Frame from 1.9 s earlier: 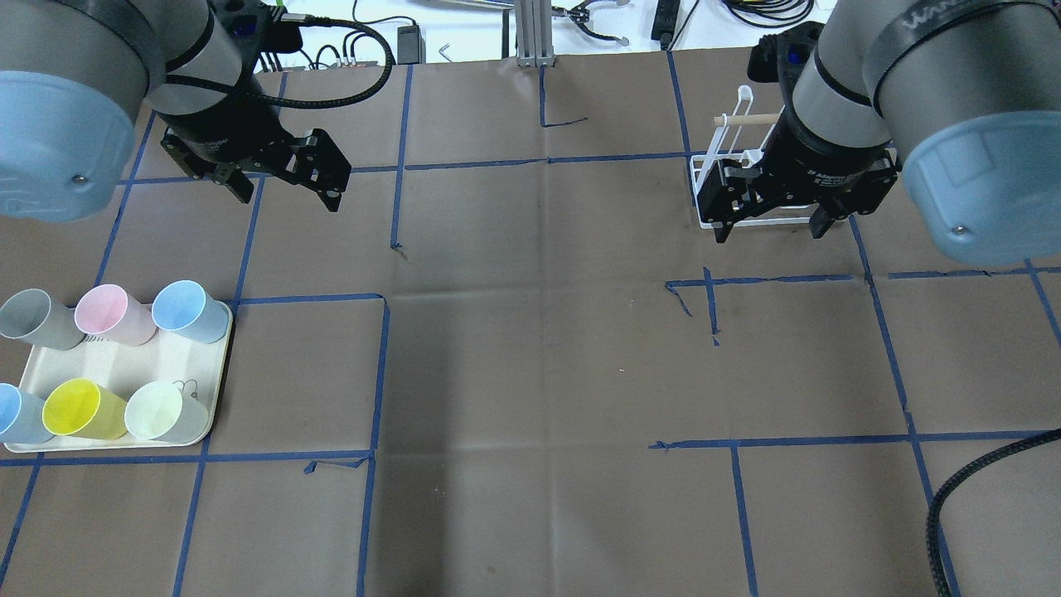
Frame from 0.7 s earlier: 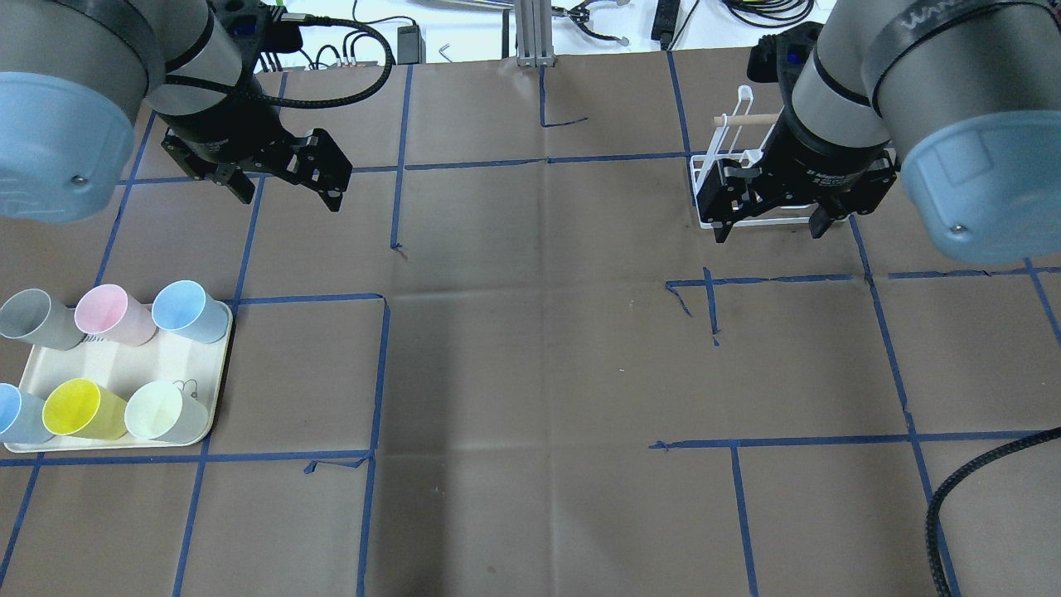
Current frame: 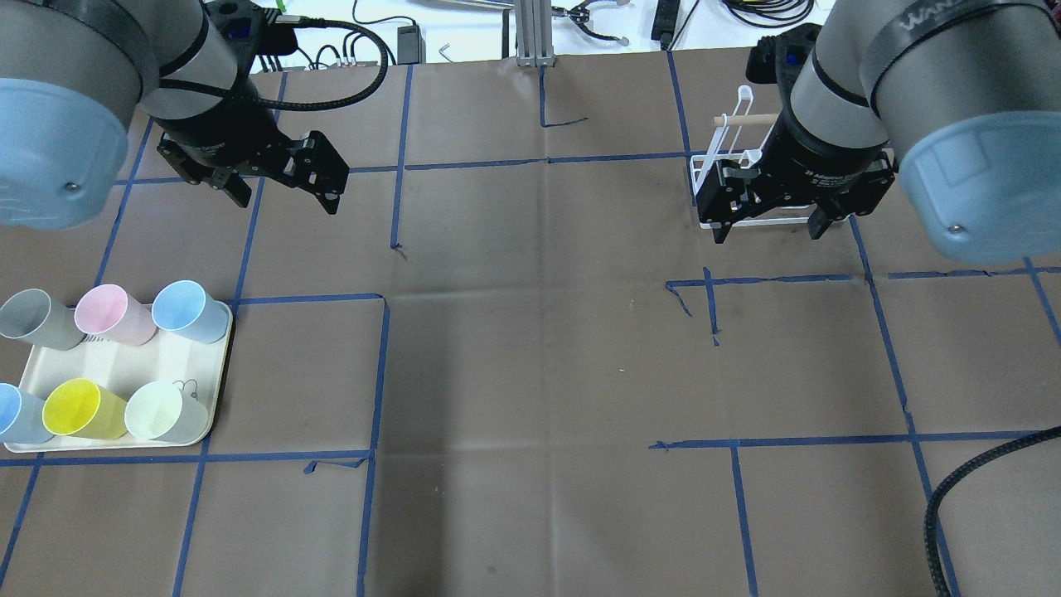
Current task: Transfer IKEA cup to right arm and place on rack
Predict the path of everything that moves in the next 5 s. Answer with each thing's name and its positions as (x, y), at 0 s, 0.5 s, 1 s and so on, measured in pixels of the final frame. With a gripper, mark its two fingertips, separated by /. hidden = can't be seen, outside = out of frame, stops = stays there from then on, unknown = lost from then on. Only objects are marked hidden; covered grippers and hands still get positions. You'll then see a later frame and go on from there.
light blue cup: (191, 312) (191, 312) (191, 312) (191, 312) (191, 312) (191, 312) (191, 312) (191, 312) (188, 312) (177, 311) (125, 254)
robot's left gripper: (251, 201)/(331, 206) (195, 205)/(276, 203) (105, 204)/(184, 202) (98, 206)/(171, 204) (137, 237)/(203, 234) (161, 291)/(222, 286) (179, 317)/(238, 312) (181, 317)/(239, 314) (179, 318)/(219, 317) (191, 309)/(193, 309) (146, 257)/(147, 257)
robot's right gripper: (719, 236)/(806, 233) (719, 236)/(805, 233) (717, 236)/(803, 234) (706, 214)/(791, 214) (670, 193)/(746, 205) (644, 166)/(709, 205) (627, 162)/(679, 211) (621, 138)/(651, 207) (594, 148)/(620, 215) (583, 143)/(609, 209) (588, 128)/(609, 198)

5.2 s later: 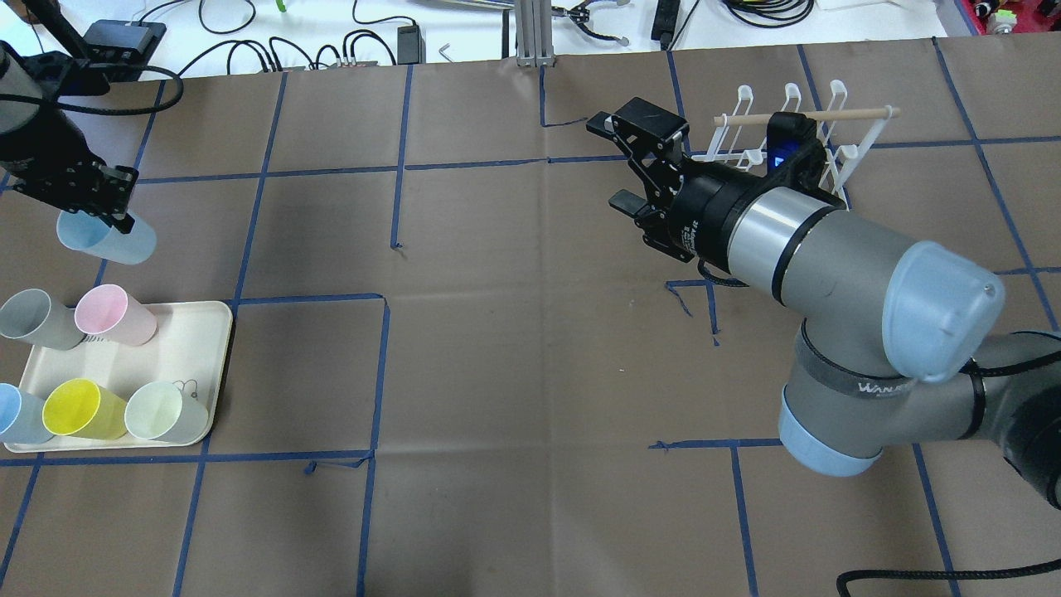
light blue cup: (106, 234) (131, 183) (242, 92) (356, 55) (418, 85) (467, 127) (476, 137) stops
robot's left gripper: (127, 233)/(129, 233) (143, 179)/(144, 179) (250, 90)/(251, 90) (360, 61)/(361, 61) (435, 112)/(437, 113) (470, 160)/(471, 161) (479, 167)/(480, 168) stops
robot's right gripper: (594, 123)/(613, 194) (597, 118)/(616, 189) (599, 116)/(618, 187) (624, 109)/(633, 185) (613, 116)/(611, 196) (601, 125)/(602, 204) (570, 116)/(577, 194) (542, 114)/(554, 190) (512, 106)/(527, 180) (493, 94)/(510, 167) (487, 89)/(505, 163)

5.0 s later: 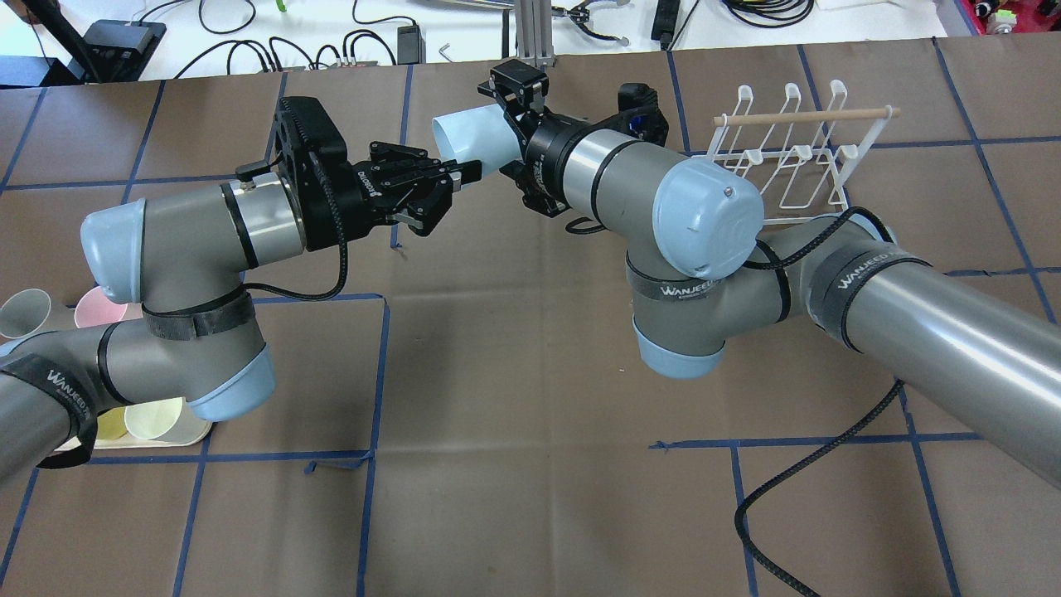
light blue cup: (479, 139) (477, 139) (476, 138) (476, 137) (480, 135) (506, 120) (575, 92) (653, 72) (702, 61) (734, 48) (744, 57)
robot's left gripper: (480, 166)/(481, 167) (480, 165)/(481, 166) (480, 165)/(481, 166) (473, 156)/(483, 167) (444, 138)/(483, 182) (380, 118)/(422, 156) (322, 112)/(372, 139) (272, 106)/(330, 120) (257, 134)/(328, 139) (238, 181)/(319, 173) (229, 203)/(314, 195)
robot's right gripper: (487, 89)/(505, 162) (485, 93)/(501, 156) (484, 100)/(497, 152) (484, 100)/(497, 152) (485, 99)/(498, 151) (510, 80)/(522, 132) (575, 49)/(598, 93) (648, 24)/(684, 52) (699, 14)/(744, 24) outside/(770, 0) (732, 16)/(776, 16)

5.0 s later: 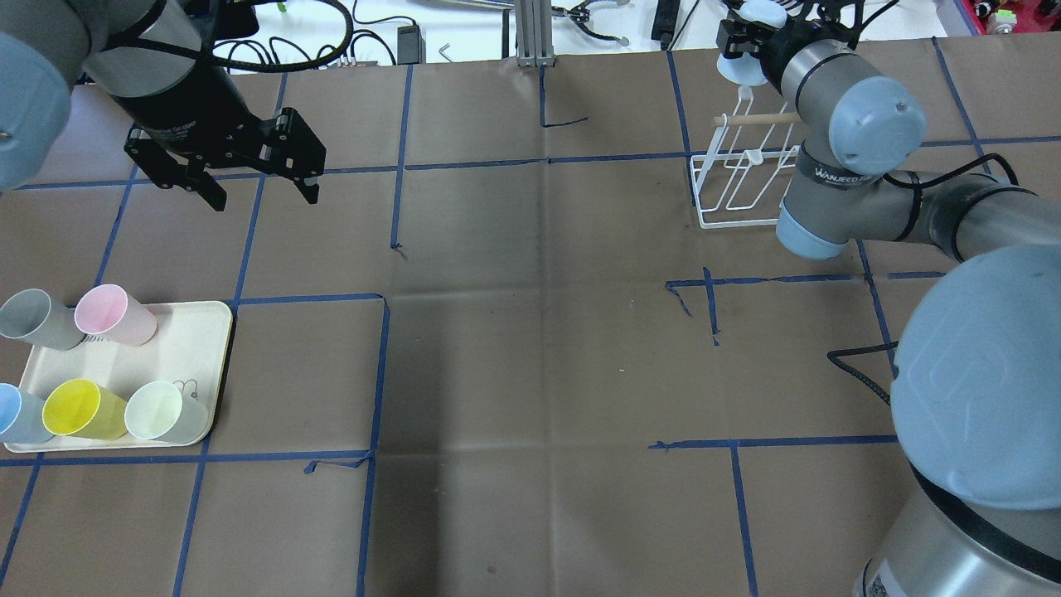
light blue cup: (744, 58) (744, 75) (739, 93) (735, 116) stops
whitish cup: (167, 413) (167, 413) (167, 413) (167, 413) (167, 413) (167, 413) (167, 413) (166, 412) (154, 402) (144, 340) (138, 255)
robot's left gripper: (227, 205)/(311, 198) (142, 285)/(224, 280) (88, 353)/(165, 352) (93, 357)/(166, 360) (127, 359)/(192, 364) (147, 380)/(208, 384) (152, 414)/(211, 415) (167, 418)/(203, 418) (180, 412)/(181, 412) (128, 363)/(130, 363) (74, 263)/(76, 263)
robot's right gripper: (732, 17)/(777, 18) (733, 36)/(776, 36) (730, 51)/(775, 52) (726, 50)/(786, 52) (727, 44)/(787, 47) (727, 12)/(790, 18) (690, 5)/(750, 27) (636, 23)/(683, 65) (593, 79)/(620, 141) (611, 67)/(618, 143) (612, 70)/(617, 146)

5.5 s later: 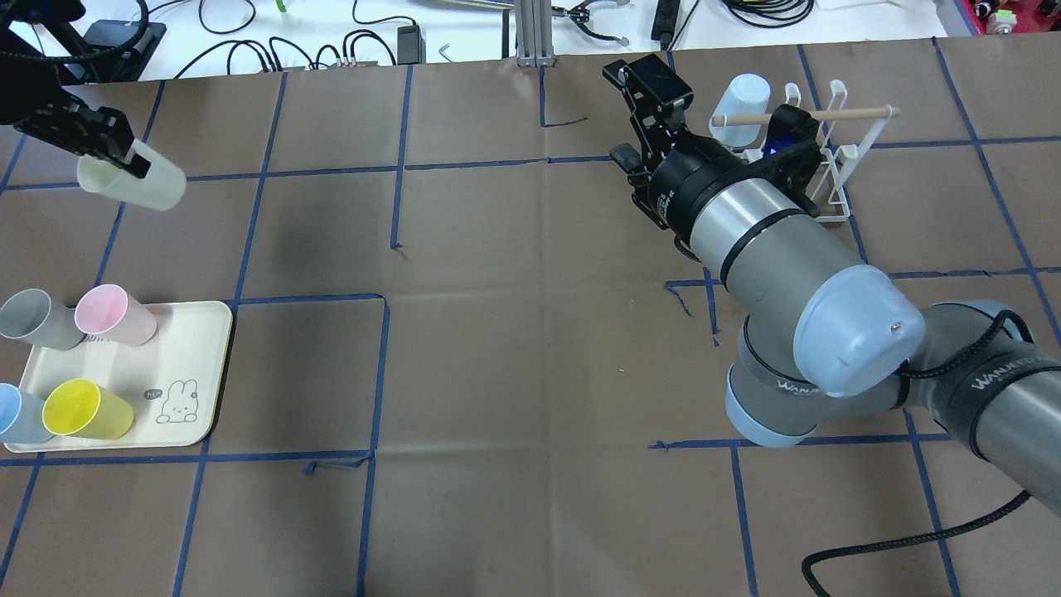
whitish cup: (133, 176) (243, 96) (332, 44) (399, 55) (433, 87) (467, 118) (483, 133) stops
robot's left gripper: (140, 173)/(141, 173) (241, 90)/(242, 90) (325, 52)/(326, 52) (407, 75)/(408, 76) (450, 126)/(451, 127) (475, 156)/(476, 157) stops
robot's right gripper: (612, 69)/(617, 145) (612, 69)/(617, 145) (612, 70)/(616, 146) (612, 71)/(617, 146) (610, 76)/(614, 152) (587, 101)/(588, 179) (562, 110)/(562, 189) (533, 124)/(536, 202) (512, 106)/(518, 184) (502, 86)/(508, 164) (492, 83)/(500, 160)

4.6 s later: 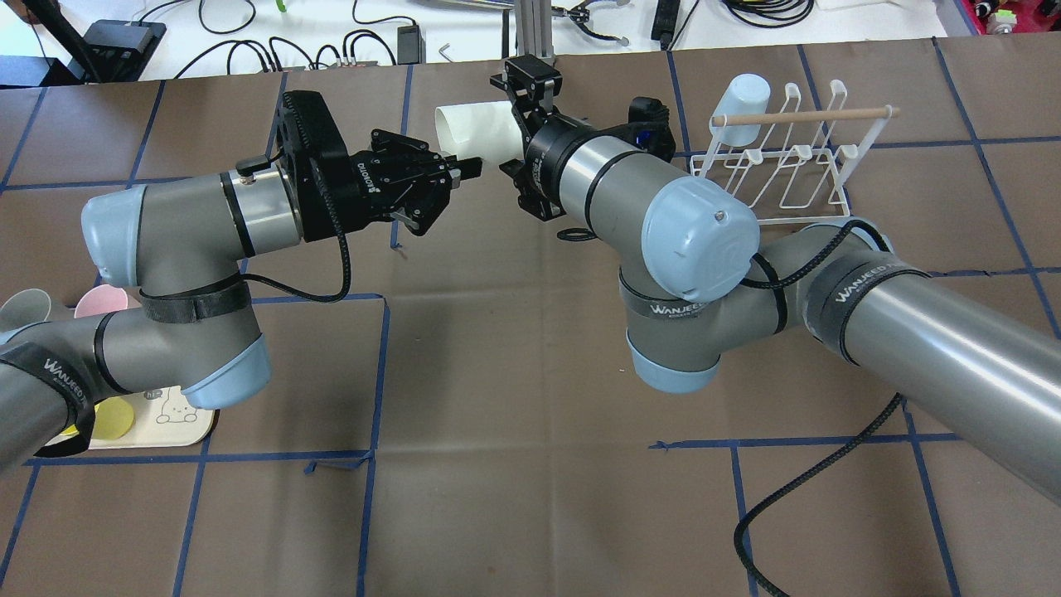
whitish cup: (482, 133) (482, 133) (482, 134) (481, 134) (480, 133) (478, 134) (477, 135) (477, 136) (530, 99) (632, 74) (735, 50)
robot's left gripper: (480, 162)/(481, 163) (480, 162)/(481, 163) (481, 162)/(481, 163) (480, 162)/(481, 163) (480, 161)/(481, 163) (480, 159)/(481, 162) (466, 142)/(487, 174) (432, 126)/(468, 176) (362, 108)/(400, 151) (296, 71)/(345, 100) (273, 44)/(333, 67)
robot's right gripper: (500, 83)/(507, 161) (492, 83)/(499, 160) (492, 86)/(499, 163) (491, 89)/(499, 162) (488, 97)/(494, 155) (486, 99)/(493, 155) (486, 99)/(494, 155) (487, 97)/(494, 153) (539, 62)/(543, 119) (643, 17)/(658, 68) outside/(793, 31)

